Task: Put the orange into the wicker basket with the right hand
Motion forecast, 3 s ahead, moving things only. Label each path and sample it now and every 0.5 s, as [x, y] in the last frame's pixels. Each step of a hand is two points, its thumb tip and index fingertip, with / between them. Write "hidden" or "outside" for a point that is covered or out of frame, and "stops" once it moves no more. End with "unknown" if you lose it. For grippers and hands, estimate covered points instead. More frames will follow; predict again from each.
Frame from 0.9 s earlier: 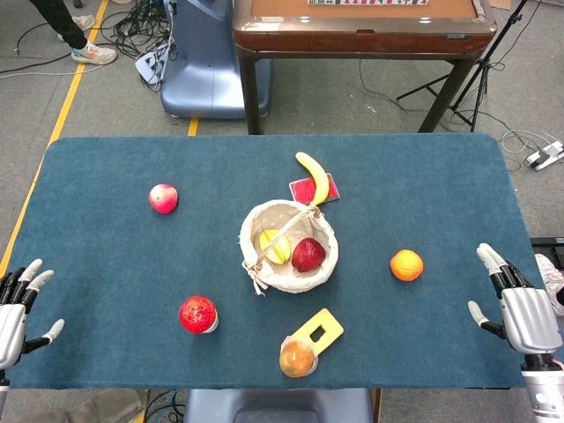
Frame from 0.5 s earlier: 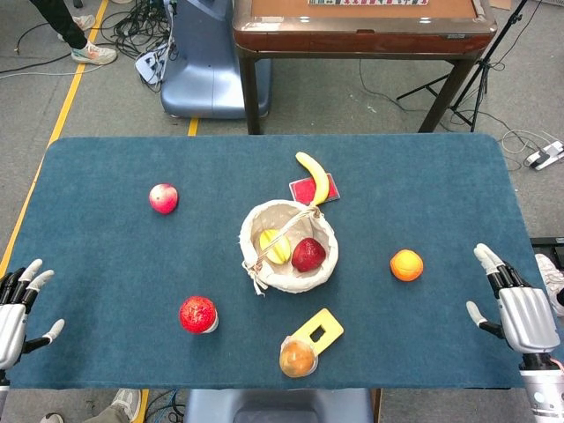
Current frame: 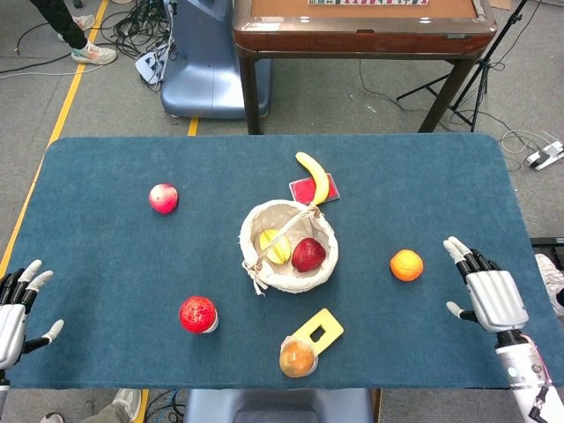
orange: [406, 265] [406, 265] [406, 265] [389, 262] [345, 256] [304, 256] [282, 267]
right hand: [449, 304]/[451, 239] [430, 292]/[425, 232] [413, 286]/[402, 238] [393, 280]/[383, 242] [350, 275]/[339, 234] [326, 277]/[313, 226] [375, 273]/[368, 220]

